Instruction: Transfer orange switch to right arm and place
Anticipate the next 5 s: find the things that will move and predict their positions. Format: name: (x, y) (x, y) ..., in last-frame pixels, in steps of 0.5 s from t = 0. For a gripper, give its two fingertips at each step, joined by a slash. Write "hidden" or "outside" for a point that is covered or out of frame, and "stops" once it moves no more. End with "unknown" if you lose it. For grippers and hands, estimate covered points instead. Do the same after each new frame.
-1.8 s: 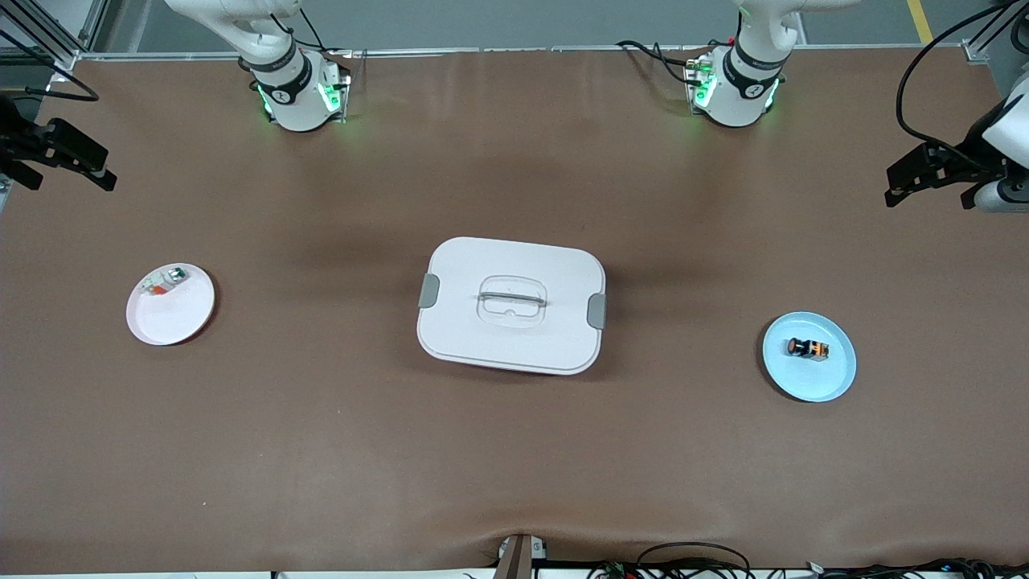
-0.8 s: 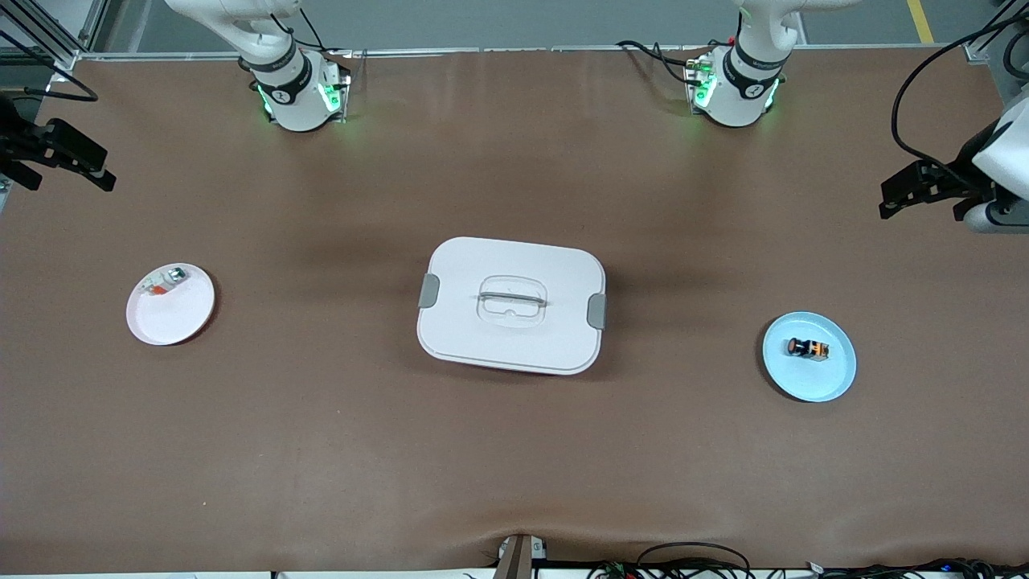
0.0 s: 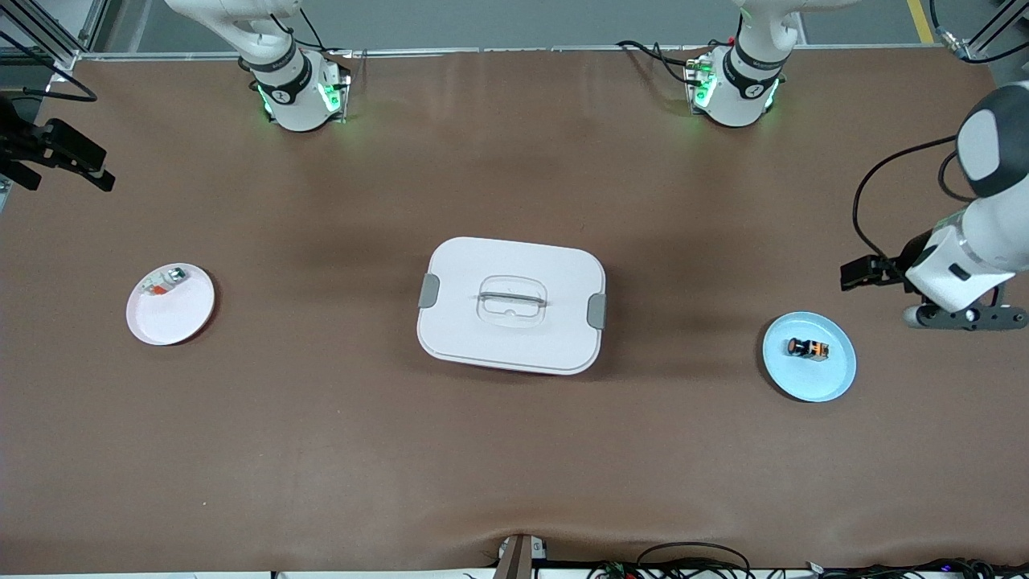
robot's left gripper: (846, 285)/(905, 286) (834, 311)/(887, 317) (815, 339)/(862, 345) (797, 344)/(842, 350) (793, 352)/(837, 358) (788, 352)/(830, 358) (786, 350)/(828, 356) (786, 349)/(829, 355) (787, 348)/(830, 353) (791, 349)/(823, 353) (806, 344)/(839, 349)

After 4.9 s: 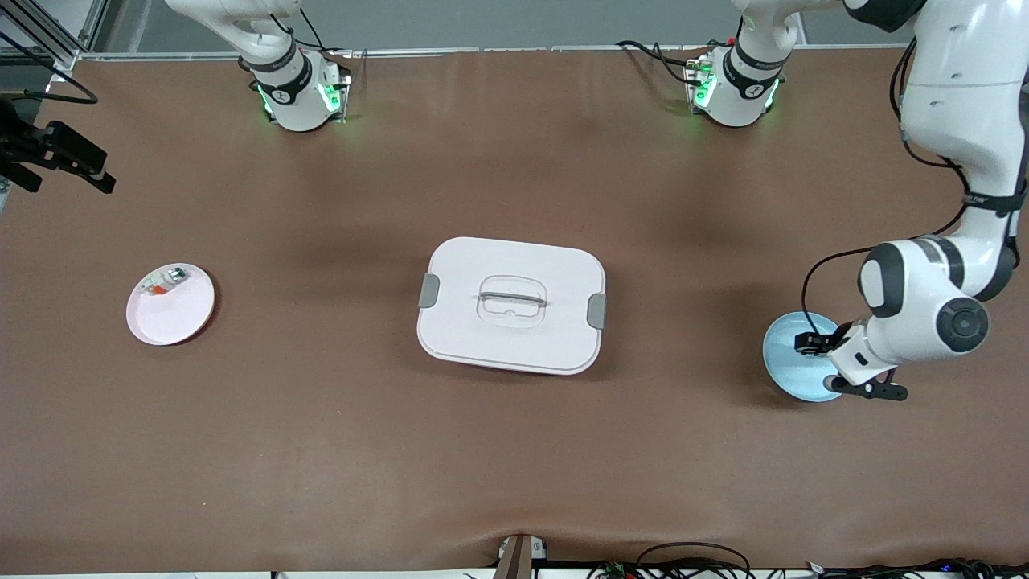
orange and black switch: (815, 346) hidden hidden hidden hidden (674, 198) (608, 181) (535, 191) (502, 198) (486, 201) (475, 202)
robot's left gripper: (801, 348)/(833, 353) (836, 318)/(873, 321) (851, 292)/(891, 291) (804, 258)/(845, 247) (719, 232)/(752, 208) (655, 226)/(677, 194) (594, 216)/(607, 179) (519, 227)/(530, 188) (486, 238)/(497, 199) (465, 236)/(475, 198) (462, 244)/(473, 206)
robot's right gripper: (41, 186)/(110, 187) (39, 186)/(108, 187) (30, 184)/(100, 186) (8, 188)/(76, 194) (47, 227)/(109, 232) (87, 257)/(142, 262) (173, 252)/(217, 246) (301, 238)/(333, 211) (399, 235)/(436, 205) (434, 235)/(470, 207) (448, 227)/(485, 198)

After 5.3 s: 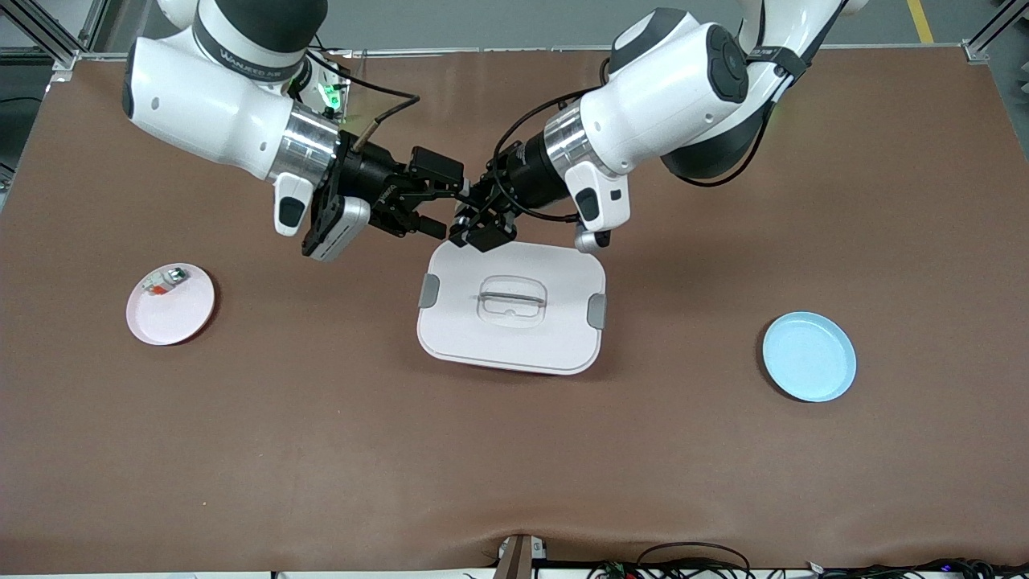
orange and black switch: (471, 201) (468, 199) (460, 201) (456, 203) (448, 214) (420, 247) (323, 276) (222, 294) (174, 300) (172, 308) (169, 316)
robot's left gripper: (454, 239)/(465, 201) (449, 237)/(460, 200) (448, 236)/(459, 198) (447, 234)/(458, 197) (450, 241)/(463, 191) (465, 258)/(477, 208) (501, 309)/(512, 261) (543, 350)/(552, 302) (594, 367)/(615, 327) (645, 353)/(686, 332) (712, 346)/(761, 339)
robot's right gripper: (449, 232)/(486, 203) (446, 239)/(482, 214) (469, 228)/(490, 213) (471, 225)/(489, 212) (466, 230)/(484, 217) (435, 254)/(452, 237) (326, 285)/(343, 266) (229, 303)/(244, 282) (155, 312)/(168, 290) (152, 321)/(161, 301) (163, 327)/(169, 309)

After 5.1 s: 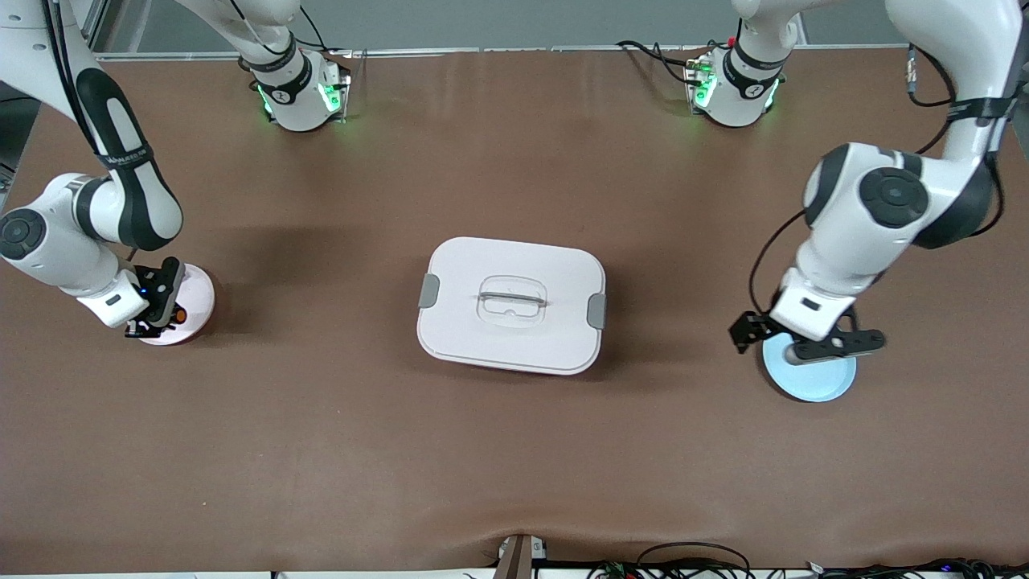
robot's left gripper: (740, 349)/(790, 341) (817, 354)/(866, 341) (868, 333)/(925, 324) (902, 309)/(967, 303) (917, 270)/(987, 262) (906, 253)/(978, 247) (898, 232)/(970, 227) (902, 221)/(973, 216) (903, 217)/(975, 214) stops
robot's right gripper: (167, 328)/(173, 310) (160, 329)/(166, 312) (159, 326)/(165, 309) (166, 326)/(172, 309) (160, 334)/(171, 303) (129, 326)/(149, 285) (67, 300)/(101, 257) (67, 286)/(110, 249) (85, 286)/(131, 251) (102, 273)/(155, 246) (91, 265)/(152, 249)

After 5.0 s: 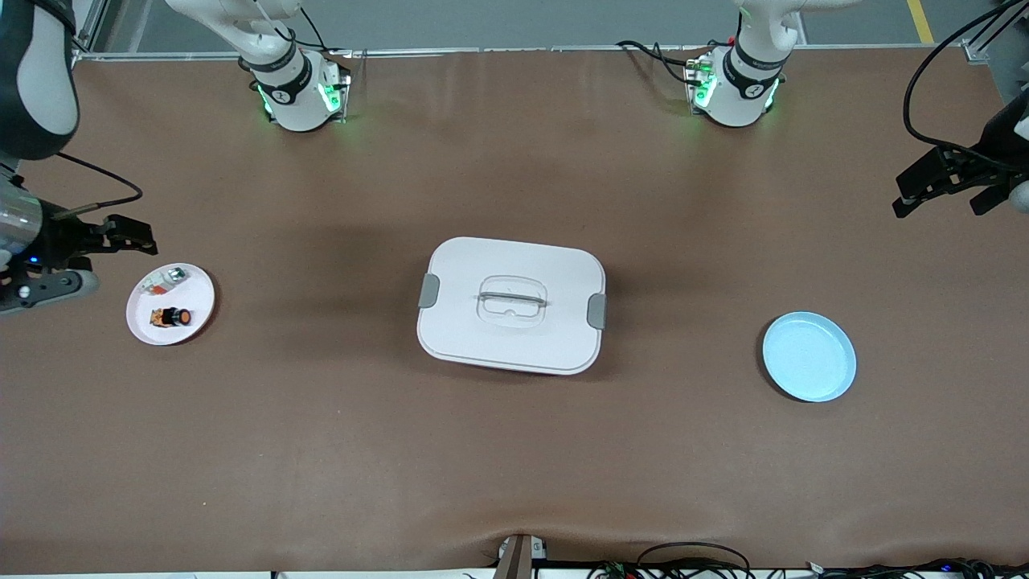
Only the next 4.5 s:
robot's left gripper: (899, 212)/(970, 210) (898, 212)/(969, 210) (897, 212)/(968, 210) (893, 208)/(964, 205) (884, 191)/(955, 195) stops
robot's right gripper: (93, 265)/(153, 248) (73, 259)/(137, 251) (51, 236)/(117, 230) (36, 219)/(103, 214) (33, 216)/(102, 214) (42, 215)/(108, 218) (29, 211)/(96, 216) (9, 198)/(79, 202) (20, 185)/(89, 189) (28, 178)/(96, 182)

